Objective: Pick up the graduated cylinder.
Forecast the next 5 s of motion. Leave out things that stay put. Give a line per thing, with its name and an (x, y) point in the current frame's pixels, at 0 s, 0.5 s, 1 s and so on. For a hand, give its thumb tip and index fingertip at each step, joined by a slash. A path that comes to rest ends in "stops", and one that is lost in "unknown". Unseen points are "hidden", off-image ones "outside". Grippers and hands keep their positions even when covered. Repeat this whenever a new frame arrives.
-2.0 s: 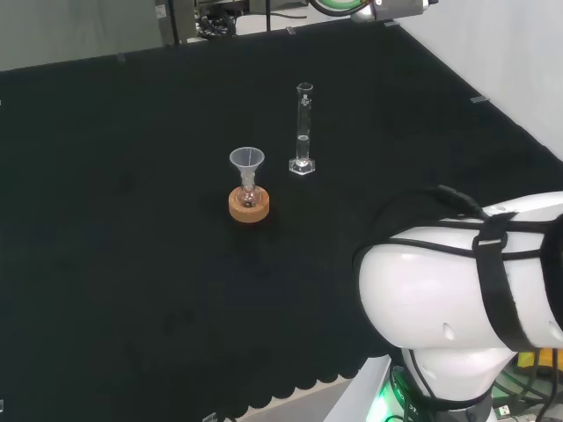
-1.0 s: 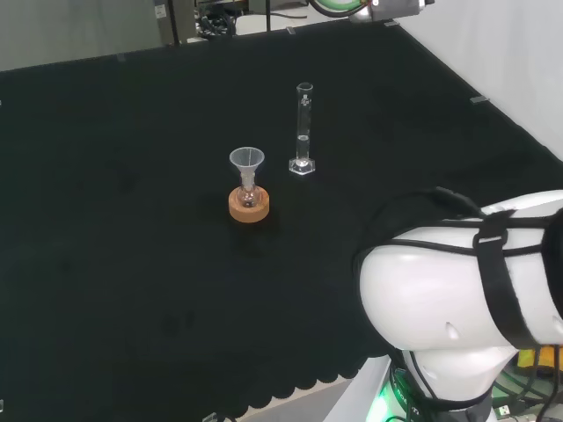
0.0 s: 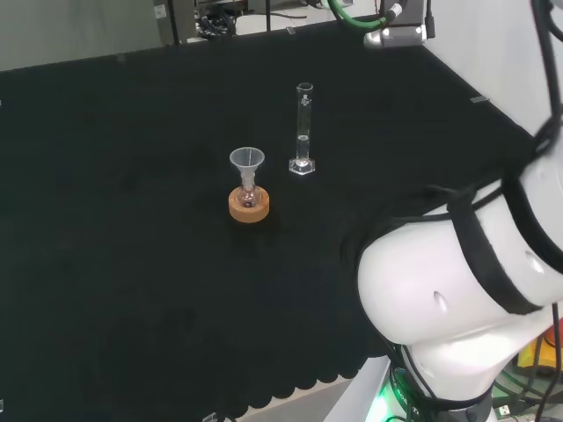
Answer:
robot hand: outside outside (315, 38)/(331, 12) outside outside outside (325, 115)/(333, 84) (316, 120)/(325, 87) (307, 126)/(316, 91) (300, 130)/(308, 94) (300, 129)/(306, 96)

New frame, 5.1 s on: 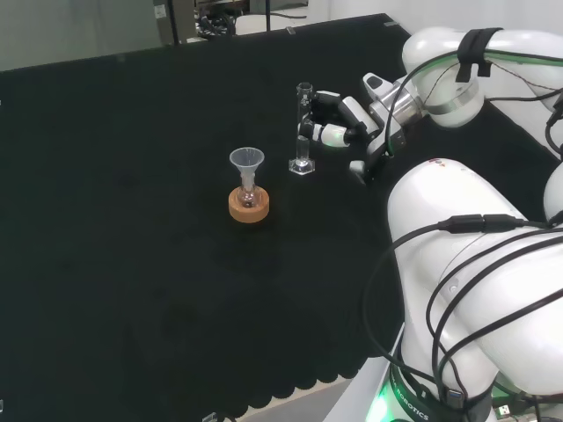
glass graduated cylinder: (303, 130) (303, 130) (303, 130) (303, 130) (303, 130) (304, 130) (304, 129) (304, 129) (304, 129) (307, 126) (314, 115)
robot hand: (300, 128)/(305, 97) (296, 129)/(295, 97) (295, 131)/(294, 101) (294, 133)/(293, 105) (295, 133)/(293, 106) (296, 133)/(295, 104) (298, 132)/(297, 103) (297, 132)/(296, 105) (296, 132)/(294, 108) (298, 128)/(296, 104) (303, 118)/(301, 96)

